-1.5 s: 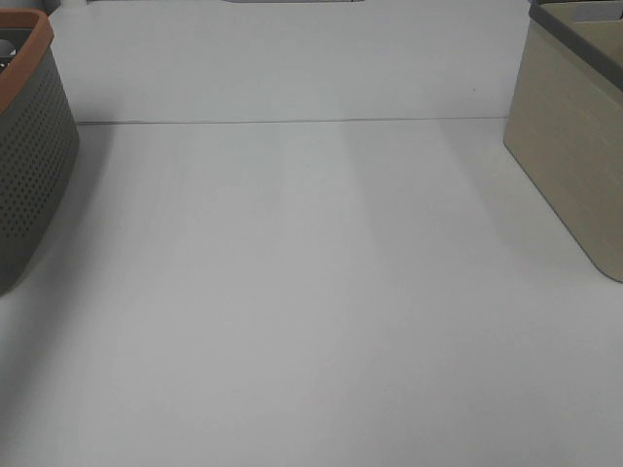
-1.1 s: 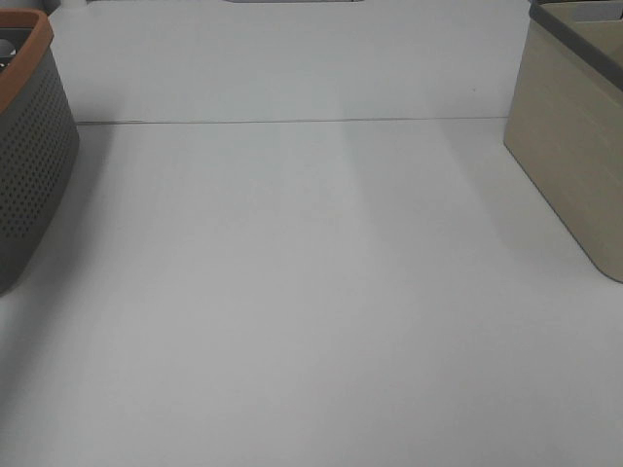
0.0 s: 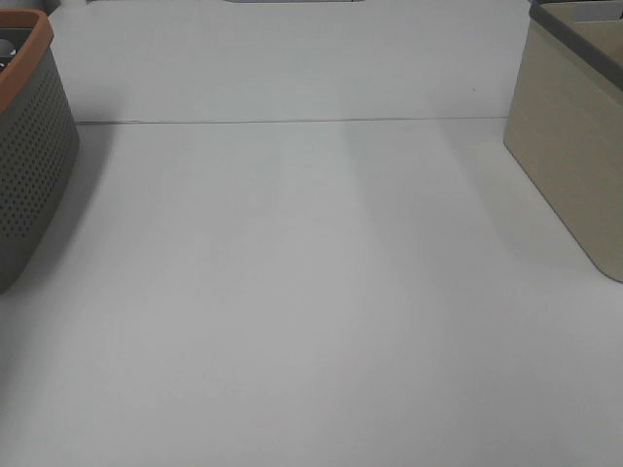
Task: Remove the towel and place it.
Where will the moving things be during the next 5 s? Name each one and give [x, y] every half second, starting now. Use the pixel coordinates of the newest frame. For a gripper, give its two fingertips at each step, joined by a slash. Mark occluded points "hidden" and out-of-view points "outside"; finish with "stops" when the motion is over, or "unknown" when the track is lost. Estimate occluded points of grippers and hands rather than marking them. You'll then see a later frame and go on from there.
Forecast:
dark gray towel: hidden hidden hidden hidden hidden hidden hidden [140, 49] [167, 62] [163, 115] [201, 111]

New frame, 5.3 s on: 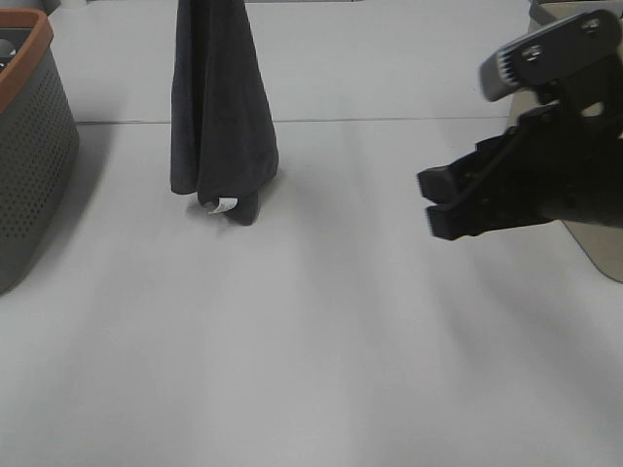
dark gray towel: [222, 109] [231, 107] [236, 107] [246, 107] [259, 107] [267, 107] [267, 107] [265, 108] [264, 109] [256, 108] [238, 107]
right gripper: [421, 181]/[429, 218] [283, 185]/[263, 224] [226, 174]/[207, 203] [197, 163]/[179, 184] [214, 158]/[192, 176] [230, 161]/[211, 176] [237, 173]/[222, 192] [237, 182]/[219, 210] [237, 190]/[215, 219] [252, 184]/[243, 198] [316, 120]/[313, 131]

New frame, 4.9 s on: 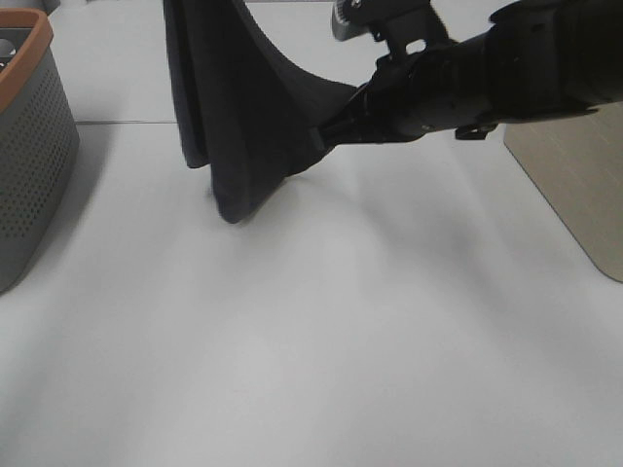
dark gray towel: [243, 105] [226, 112] [266, 103] [308, 92] [287, 75] [291, 106] [299, 171] [304, 205] [306, 227] stops
left gripper: outside outside outside outside outside outside [154, 168]/[157, 177] [162, 221]/[162, 231] [167, 233]/[172, 244] [139, 153]/[151, 174] outside
right gripper: [319, 125]/[315, 134] [310, 114]/[310, 126] outside outside outside outside [455, 173]/[454, 181] [457, 251]/[458, 259] [471, 262]/[481, 281] [483, 176]/[499, 203] outside

